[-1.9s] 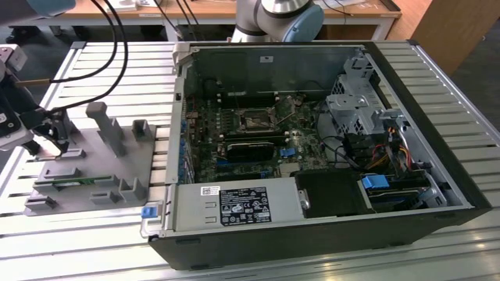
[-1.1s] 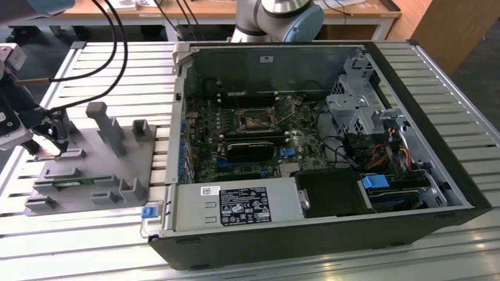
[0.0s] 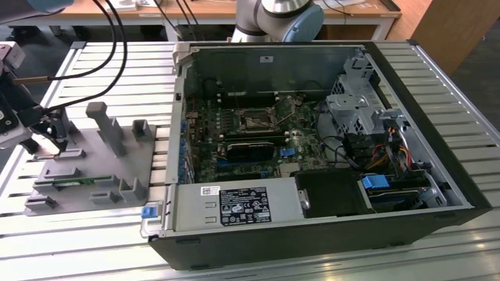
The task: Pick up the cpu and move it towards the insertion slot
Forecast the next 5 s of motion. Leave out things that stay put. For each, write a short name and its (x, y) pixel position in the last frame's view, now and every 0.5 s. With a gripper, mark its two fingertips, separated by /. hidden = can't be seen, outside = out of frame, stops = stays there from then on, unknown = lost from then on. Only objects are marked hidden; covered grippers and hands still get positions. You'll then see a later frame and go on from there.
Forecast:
silver square CPU: (47, 145) (46, 145) (46, 144) (45, 144) (44, 143) (43, 142) (42, 141) (41, 140) stops
gripper: (62, 147)/(36, 149) (61, 147)/(36, 149) (61, 146)/(35, 148) (60, 146)/(35, 148) (60, 145)/(34, 147) (59, 144)/(33, 146) (57, 142)/(31, 144) (56, 141)/(30, 143) stops

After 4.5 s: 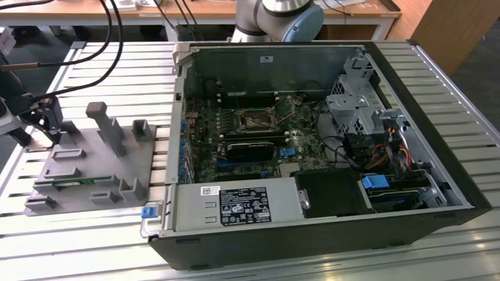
silver square CPU: (40, 138) (39, 137) (38, 136) (37, 135) (36, 135) (35, 134) (34, 133) (33, 132) (32, 131) stops
gripper: (55, 140)/(28, 142) (54, 139)/(27, 141) (53, 138)/(26, 140) (52, 137)/(25, 139) (51, 136)/(24, 138) (50, 135)/(23, 137) (50, 134)/(22, 136) (48, 132)/(21, 134) (47, 131)/(20, 133) stops

